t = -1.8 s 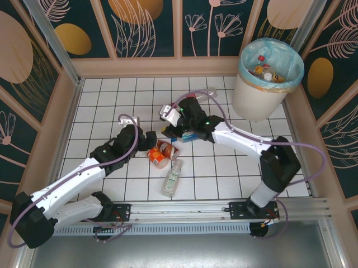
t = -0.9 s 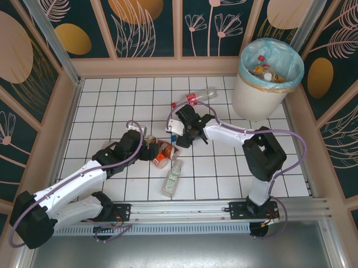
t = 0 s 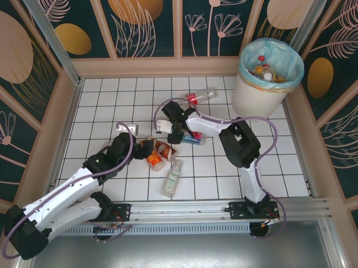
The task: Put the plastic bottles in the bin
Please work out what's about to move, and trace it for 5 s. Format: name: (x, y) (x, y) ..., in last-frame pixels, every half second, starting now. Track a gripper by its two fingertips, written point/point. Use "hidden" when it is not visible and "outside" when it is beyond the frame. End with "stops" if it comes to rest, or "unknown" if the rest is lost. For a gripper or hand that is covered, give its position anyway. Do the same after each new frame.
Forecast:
blue-label plastic bottle: (189, 137) (194, 129) hidden hidden hidden hidden hidden hidden hidden hidden (256, 69)
robot's left gripper: (131, 140)/(149, 141) (131, 138)/(150, 139) (149, 108)/(168, 111) (150, 108)/(169, 112) (148, 113)/(166, 116) (145, 116)/(163, 119) (144, 117)/(163, 121) (144, 118)/(163, 121) (144, 118)/(163, 121) (143, 117)/(163, 120) (131, 115)/(148, 112)
robot's right gripper: (172, 140)/(174, 129) (177, 125)/(178, 121) (225, 45)/(232, 43) (268, 28)/(275, 28) (265, 21)/(280, 19) (246, 33)/(259, 31) (240, 55)/(248, 55) (254, 60)/(262, 62) (259, 63)/(267, 65) (213, 55)/(228, 55) (171, 106)/(181, 96)

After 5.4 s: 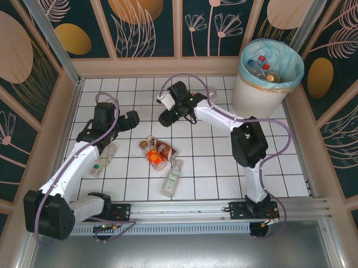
brown-label plastic bottle: (163, 149) (163, 149) (164, 148) (165, 145) (166, 141) (178, 111) (238, 52) (275, 47) hidden (271, 63) (271, 63)
robot's left gripper: (117, 120)/(134, 115) (117, 124)/(134, 119) (118, 126)/(136, 121) (118, 125)/(136, 121) (118, 125)/(136, 121) (118, 107)/(133, 102) (146, 90)/(160, 90) (161, 94)/(176, 96) (159, 94)/(176, 96) (158, 94)/(174, 96) (150, 99)/(168, 100)
robot's right gripper: (162, 120)/(171, 111) (161, 149)/(170, 141) (163, 153)/(173, 145) (163, 153)/(173, 145) (164, 154)/(172, 147) (175, 123)/(184, 118) (237, 59)/(249, 59) (267, 53)/(282, 55) (268, 56)/(284, 59) (263, 63)/(274, 65) (192, 74)/(206, 69)

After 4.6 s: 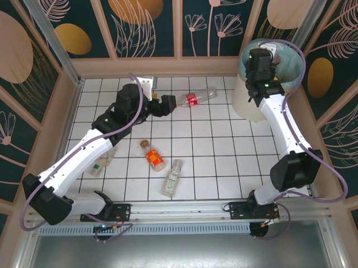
clear cola bottle with red label: (195, 98) (195, 98) (195, 99) (195, 100) (189, 113) (188, 120) (189, 115) (204, 73) (244, 44) (270, 32) (272, 45)
robot's left gripper: (157, 95)/(174, 97) (146, 103)/(165, 105) (140, 123)/(158, 124) (140, 123)/(158, 123) (141, 123)/(159, 123) (141, 123)/(159, 123) (142, 122)/(160, 122) (169, 79)/(186, 81) (214, 69)/(228, 72) (225, 74)/(238, 78) (224, 75)/(238, 79)
robot's right gripper: (259, 64)/(269, 66) (180, 81)/(195, 72) (182, 101)/(194, 92) (185, 99)/(198, 92) (178, 113)/(191, 105) (179, 129)/(192, 121) (184, 125)/(192, 120) (206, 69)/(216, 67) (260, 36)/(273, 37) (257, 46)/(274, 46) (257, 48)/(273, 49)

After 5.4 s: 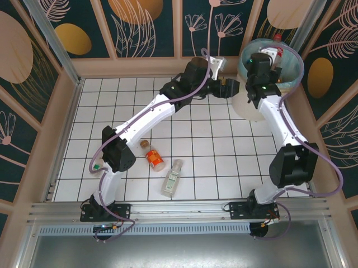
blue-label plastic bottle: hidden hidden hidden (256, 69) (256, 69) (256, 69) hidden hidden (244, 70) stops
clear cola bottle with red label: (274, 56) (274, 56) (274, 56) (274, 56) (270, 56) (269, 57) (267, 57) hidden hidden hidden (261, 59)
white bin with blue liner: (267, 79) (267, 79) (267, 79) (267, 79) (267, 79) (267, 79) (265, 79) (260, 80) (256, 81) stops
robot's left gripper: (224, 81)/(238, 85) (218, 85)/(232, 88) (218, 84)/(233, 87) (218, 84)/(233, 87) (218, 83)/(233, 86) (218, 84)/(232, 87) (217, 86)/(231, 89) (214, 87)/(228, 91) (208, 86)/(223, 90) (206, 90)/(221, 93) (205, 91)/(220, 95)
robot's right gripper: (259, 65)/(275, 69) (268, 61)/(281, 69) (261, 59)/(270, 65) (269, 57)/(280, 66) (268, 64)/(276, 69) (258, 65)/(265, 70) (240, 61)/(248, 66) (225, 55)/(232, 59) (221, 43)/(231, 48) (241, 46)/(257, 51) (253, 64)/(266, 67)

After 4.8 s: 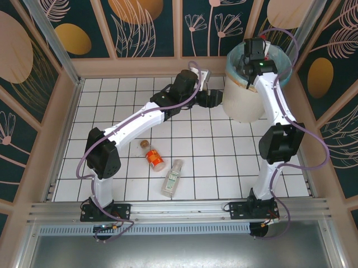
orange-label plastic bottle: (154, 156) (154, 156) (154, 156) (154, 156) (154, 156) (153, 155) (170, 122) (203, 58) hidden hidden hidden
robot's left gripper: (205, 91)/(220, 94) (206, 91)/(221, 94) (205, 90)/(220, 94) (180, 71)/(200, 76) (130, 112)/(151, 112) (108, 126)/(129, 122) (117, 112)/(139, 110) (139, 89)/(160, 91) (158, 91)/(177, 95) (156, 91)/(176, 95) (154, 91)/(174, 94)
robot's right gripper: (248, 63)/(265, 67) (256, 65)/(265, 68) (251, 64)/(265, 70) (232, 43)/(251, 47) (154, 125)/(170, 117) (146, 161)/(160, 152) (151, 143)/(160, 138) (212, 49)/(226, 48) (236, 49)/(249, 50) (236, 44)/(252, 45) (241, 45)/(253, 46)

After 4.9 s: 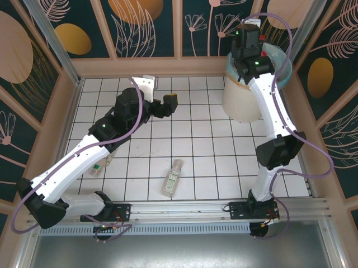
square clear bottle with pale label: (172, 179) (172, 179) (172, 179) (172, 179) (172, 179) (173, 179) (182, 149) hidden (269, 54) (268, 59) hidden
robot's left gripper: (154, 90)/(174, 94) (151, 91)/(172, 94) (151, 91)/(171, 95) (131, 104)/(153, 107) (130, 128)/(149, 139) (140, 146)/(152, 166) (141, 145)/(153, 166) (152, 108)/(169, 120) (163, 101)/(180, 110) stops
robot's right gripper: (242, 43)/(255, 44) (237, 58)/(244, 59) (236, 59)/(246, 61) (194, 83)/(211, 80) (169, 161)/(186, 158) (166, 180)/(184, 180) (171, 183)/(181, 182) (210, 90)/(222, 92) (258, 63)/(271, 66) (252, 67)/(263, 69) (264, 69)/(283, 76)

